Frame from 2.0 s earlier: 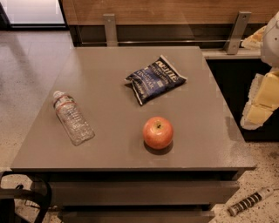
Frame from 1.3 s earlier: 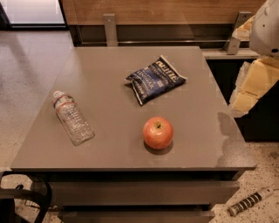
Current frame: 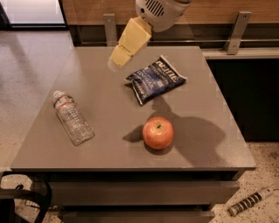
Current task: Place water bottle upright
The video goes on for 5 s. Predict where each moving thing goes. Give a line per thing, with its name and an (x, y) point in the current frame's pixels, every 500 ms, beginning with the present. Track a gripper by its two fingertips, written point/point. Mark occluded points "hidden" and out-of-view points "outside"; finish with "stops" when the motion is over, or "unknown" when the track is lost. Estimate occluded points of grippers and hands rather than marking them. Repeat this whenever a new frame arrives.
clear plastic water bottle: (73, 118) (73, 118) (73, 118) (73, 118) (73, 118) (73, 118) (73, 118) (73, 118) (73, 118) (75, 115) (77, 112)
robot gripper with yellow fingers: (112, 68)/(143, 12) (110, 70)/(142, 16) (100, 74)/(138, 29) (83, 83)/(136, 44) (70, 88)/(129, 55) (60, 93)/(122, 65) (53, 99)/(116, 74) (46, 108)/(109, 81) (40, 117)/(103, 89) (51, 119)/(99, 96) (61, 121)/(95, 104)

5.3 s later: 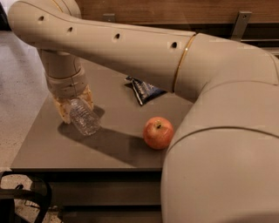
clear plastic water bottle: (79, 110) (79, 109) (78, 109) (74, 101) (70, 93) (66, 87) (59, 84) (55, 81) stops
robot gripper with yellow fingers: (68, 122)/(92, 109) (68, 122)/(92, 108) (68, 122)/(92, 108) (65, 114)/(87, 98) (61, 107)/(83, 90) (59, 102)/(79, 84) (55, 101)/(72, 81) (50, 97)/(67, 77) (51, 96)/(66, 75) stops

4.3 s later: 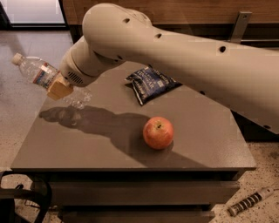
clear plastic water bottle: (53, 81) (54, 80) (56, 77) (58, 74) (60, 73) (63, 74) (66, 77) (69, 80) (70, 80) (71, 79) (72, 78)
robot gripper with yellow fingers: (50, 97)/(64, 76) (50, 96)/(65, 74) (50, 92)/(66, 70) (51, 87)/(68, 66) (54, 86)/(70, 65) (56, 86)/(73, 66) (59, 89)/(75, 69) (61, 92)/(78, 73) stops

